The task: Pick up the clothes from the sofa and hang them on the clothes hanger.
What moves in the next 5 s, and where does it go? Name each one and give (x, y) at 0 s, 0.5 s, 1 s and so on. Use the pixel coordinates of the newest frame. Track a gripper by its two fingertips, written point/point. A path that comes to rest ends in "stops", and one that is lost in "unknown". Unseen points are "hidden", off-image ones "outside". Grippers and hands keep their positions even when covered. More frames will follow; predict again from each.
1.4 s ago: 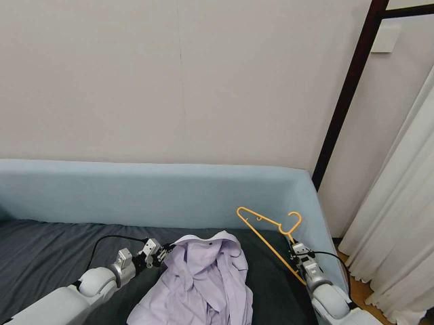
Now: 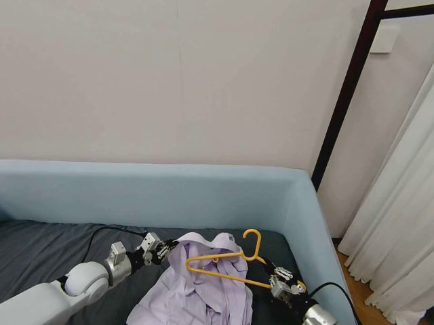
orange plastic hanger: (245, 265) (242, 257) (241, 252) (239, 251) (236, 250) (233, 248) (233, 247) (235, 246) (235, 245) (233, 244) (231, 244)
robot's left gripper: (178, 240)/(178, 241) (181, 243)/(181, 243) (192, 242)/(192, 242) (209, 243)/(209, 243) (223, 242)/(224, 242) (231, 253)/(231, 253) (222, 257)/(230, 269) (202, 242)/(217, 269) (189, 218)/(203, 243) (202, 222)/(206, 248) (211, 225)/(214, 247)
robot's right gripper: (265, 261)/(264, 262) (261, 254)/(260, 255) (262, 248)/(261, 249) (258, 247)/(257, 248) (251, 246)/(250, 247) (251, 243)/(251, 244) (249, 242)/(248, 243) (255, 240)/(254, 241) (251, 239)/(250, 240) stops

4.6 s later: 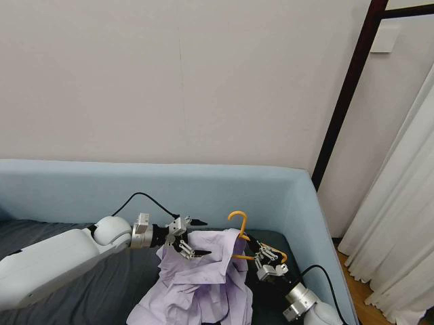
lavender shirt: (198, 282) (198, 283) (198, 283) (197, 283) (195, 280) (193, 278) (191, 278) stops
orange plastic hanger: (233, 244) (231, 244) (229, 244) (225, 242) (211, 235) (198, 229) (190, 227) (183, 234) (178, 236) (186, 233) (188, 232)
robot's left gripper: (204, 224)/(208, 250) (211, 227)/(213, 246) (215, 243)/(215, 249) (213, 247)/(213, 248) (196, 238)/(196, 239) (185, 235)/(185, 235) (179, 234)/(180, 234) (167, 244)/(167, 245) (168, 243)/(168, 243) (175, 241)/(175, 241) (176, 240)/(177, 241)
robot's right gripper: (249, 238)/(248, 239) (248, 236)/(248, 237) (244, 238)/(243, 239) (243, 237)/(242, 238) (263, 227)/(255, 235) (279, 235)/(257, 247) (257, 245)/(236, 259) (240, 250)/(221, 265) (229, 254)/(214, 273) (229, 259)/(217, 279) (227, 264)/(218, 285)

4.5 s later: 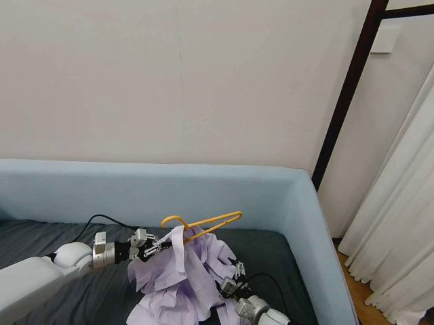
lavender shirt: (189, 280) (189, 280) (189, 280) (190, 278) (190, 278) (189, 279) (189, 279) (188, 277) (186, 275) (187, 271) (189, 267)
orange plastic hanger: (186, 233) (188, 232) (190, 231) (189, 228) (189, 228) (186, 229) (185, 230) (182, 238) (176, 248) (172, 250) (170, 245)
robot's left gripper: (175, 241)/(175, 241) (176, 240)/(177, 241) (178, 241)/(178, 241) (177, 237)/(177, 238) (177, 238)/(178, 238) (174, 237)/(174, 238) (173, 239)/(173, 239) (170, 247)/(170, 247) (162, 251)/(162, 252) (159, 253)/(159, 254) (153, 250)/(153, 251)
robot's right gripper: (229, 259)/(217, 279) (227, 264)/(218, 285) (235, 250)/(227, 268) (242, 247)/(232, 264) (245, 239)/(234, 255) (239, 248)/(234, 255) (233, 254)/(233, 254) (245, 242)/(245, 242) (254, 225)/(254, 225) (266, 215)/(266, 215) (274, 209)/(274, 209)

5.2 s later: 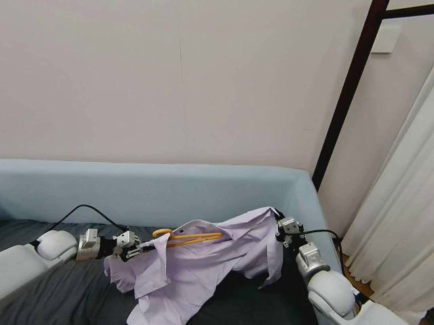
lavender shirt: (190, 265) (200, 264) (211, 264) (218, 265) (225, 263) (232, 247) (234, 234) (234, 227) (234, 212) (227, 186) (229, 183)
orange plastic hanger: (169, 240) (186, 242) (212, 235) (229, 227) (239, 216) (236, 192) (228, 175) (221, 169) (222, 156) (219, 133) (216, 130)
robot's left gripper: (155, 246)/(155, 247) (172, 247)/(172, 247) (195, 242)/(195, 242) (211, 241)/(211, 242) (229, 227)/(229, 228) (222, 199)/(222, 200) (211, 187)/(211, 188) (207, 179)/(207, 179) (202, 159)/(202, 160) (202, 124)/(202, 125) (197, 136)/(197, 136)
robot's right gripper: (275, 211)/(275, 211) (271, 207)/(271, 207) (270, 208)/(270, 208) (267, 206)/(267, 206) (260, 216)/(260, 216) (262, 248)/(262, 248) (264, 250)/(263, 250) (261, 253)/(260, 254) (275, 238)/(260, 249) (297, 196)/(268, 210) (312, 165)/(282, 184)

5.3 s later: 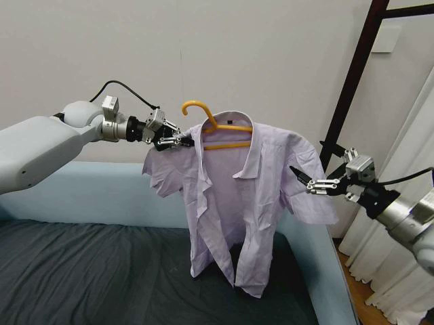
lavender shirt: (236, 190) (241, 219) (246, 240) (251, 246) (252, 248) (250, 245) (250, 242) (258, 234) (265, 223) stops
orange plastic hanger: (216, 135) (225, 163) (233, 185) (240, 195) (242, 200) (241, 196) (243, 192) (255, 178) (267, 163) (265, 161) (264, 160)
robot's left gripper: (199, 142)/(199, 142) (203, 163)/(203, 164) (215, 185)/(215, 186) (222, 195)/(222, 196) (224, 199)/(224, 199) (226, 194)/(225, 197) (218, 160)/(215, 178) (206, 153)/(205, 181) (202, 139)/(219, 162) (219, 161)/(240, 175) (234, 167)/(249, 176)
robot's right gripper: (321, 145)/(293, 166) (305, 160)/(285, 187) (303, 184)/(287, 213) (297, 204)/(288, 221) (289, 217)/(288, 220) (286, 218)/(285, 220) (284, 212)/(283, 214) (295, 198)/(293, 200) (305, 180)/(303, 181) (298, 182)/(296, 184) (296, 183)/(294, 184)

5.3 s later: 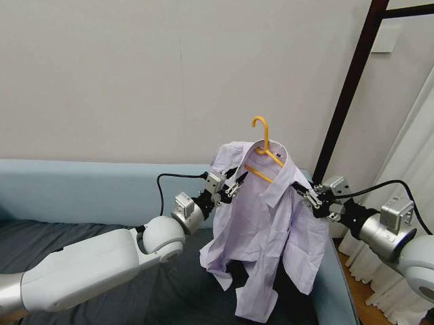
lavender shirt: (266, 222) (267, 220) (270, 217) (273, 214) (281, 205) (287, 202) (302, 199) (349, 175) (384, 154) (401, 146) (404, 141)
orange plastic hanger: (263, 159) (265, 155) (271, 152) (277, 148) (281, 135) (284, 130) (307, 126) (364, 92) (403, 67) (419, 59) (424, 56)
robot's left gripper: (239, 169)/(245, 173) (247, 168)/(247, 168) (231, 151)/(237, 155) (192, 137)/(215, 149) (143, 207)/(170, 212) (116, 245)/(146, 245) (118, 253)/(150, 252) stops
robot's right gripper: (296, 182)/(294, 183) (299, 177)/(297, 178) (299, 177)/(297, 178) (307, 173)/(305, 174) (312, 158)/(310, 159) (315, 158)/(313, 159) (330, 155)/(327, 156) (395, 117)/(390, 118) outside outside outside

